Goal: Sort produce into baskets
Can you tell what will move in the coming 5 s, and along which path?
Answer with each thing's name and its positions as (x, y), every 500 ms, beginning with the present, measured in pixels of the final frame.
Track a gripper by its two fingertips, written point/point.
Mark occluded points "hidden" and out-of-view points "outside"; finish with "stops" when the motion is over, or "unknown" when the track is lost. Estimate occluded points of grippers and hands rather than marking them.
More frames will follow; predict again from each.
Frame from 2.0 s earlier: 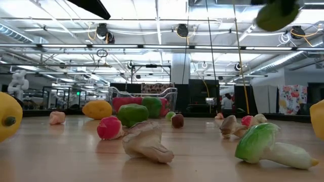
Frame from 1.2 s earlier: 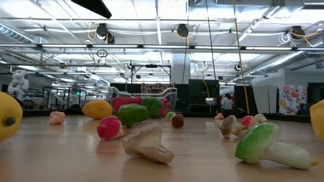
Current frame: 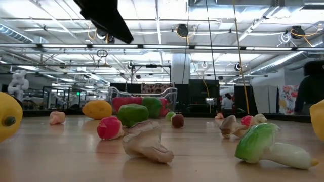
green bell pepper: (133, 115) (133, 115) (133, 115) (133, 115) (133, 115) (139, 81) hidden hidden hidden hidden hidden
robot's left gripper: (131, 43)/(132, 41) (130, 85)/(130, 86) (130, 108)/(131, 117) (131, 117)/(131, 127) (131, 118)/(130, 125) (139, 84)/(138, 84) outside outside outside outside outside

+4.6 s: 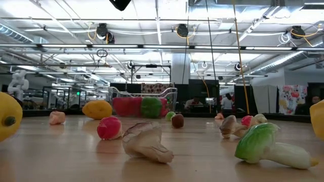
robot's left gripper: outside outside (135, 6)/outside (122, 48)/(117, 7) (116, 73)/(118, 39) (110, 98)/(116, 78) (107, 102)/(115, 79) (107, 129)/(119, 125) (106, 130)/(114, 129) (101, 133)/(101, 136) (102, 133)/(99, 136)

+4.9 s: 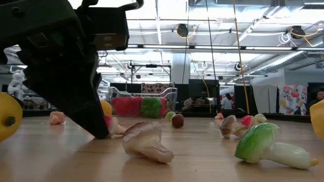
red-capped mushroom: (109, 127) (114, 115) (114, 117) (117, 115) (95, 75) hidden hidden hidden hidden hidden hidden
robot's left gripper: (101, 134)/(99, 136) (110, 120)/(106, 120) (110, 121)/(106, 121) (114, 118)/(112, 118) (102, 93)/(99, 91) outside outside outside outside (85, 3)/(86, 0) (97, 15)/(99, 17)
robot's right gripper: outside outside outside outside outside outside outside outside outside (188, 63)/(183, 67) (172, 84)/(173, 89)

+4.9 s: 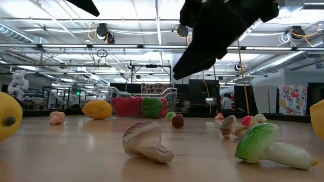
robot's left gripper: (96, 14)/(98, 15) (92, 27)/(93, 31) (95, 34)/(96, 38) (97, 33)/(97, 37) (97, 33)/(97, 37) (120, 13)/(116, 11) (117, 23)/(113, 22) (118, 24)/(115, 23) stops
robot's right gripper: (174, 73)/(174, 79) (177, 108)/(177, 108) (184, 123)/(180, 118) (177, 129)/(175, 124) (179, 125)/(177, 122) (172, 68)/(168, 72) (186, 89)/(179, 90) (174, 112)/(171, 108) (197, 123)/(195, 115) (193, 117)/(191, 114) (184, 121)/(183, 116)

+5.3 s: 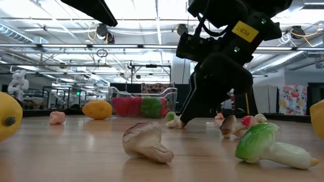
dark brown-capped mushroom: (178, 121) (178, 121) (178, 121) (178, 121) (178, 121) (178, 75) (180, 24) (182, 13) stops
robot's left gripper: (117, 25)/(113, 25) (117, 25)/(113, 25) (116, 25)/(113, 25) (117, 25)/(113, 25) (116, 31)/(113, 32) (127, 20)/(125, 17) (154, 10)/(153, 7) (171, 20)/(174, 22) (176, 15)/(179, 19) (177, 12)/(179, 15) (178, 13)/(179, 15)
robot's right gripper: (183, 121)/(182, 117) (180, 130)/(179, 125) (182, 129)/(180, 126) (182, 129)/(181, 126) (183, 126)/(182, 124) (177, 78)/(176, 78) (182, 18)/(179, 21) (184, 14)/(181, 18) stops

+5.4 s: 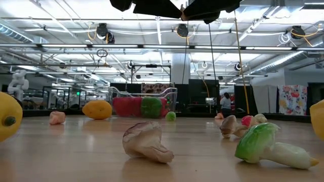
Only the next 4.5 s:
robot's left gripper: (178, 13)/(179, 15) (178, 13)/(179, 15) (177, 15)/(178, 17) outside outside outside outside (96, 19)/(93, 19) (99, 12)/(96, 11) (99, 10)/(96, 10)
robot's right gripper: (184, 14)/(181, 18) (184, 14)/(181, 18) (191, 23)/(185, 32) (199, 38)/(192, 44) (202, 41)/(195, 47) (201, 41)/(195, 47) (181, 25)/(182, 36) outside/(137, 32) outside/(41, 75) outside/(5, 118)

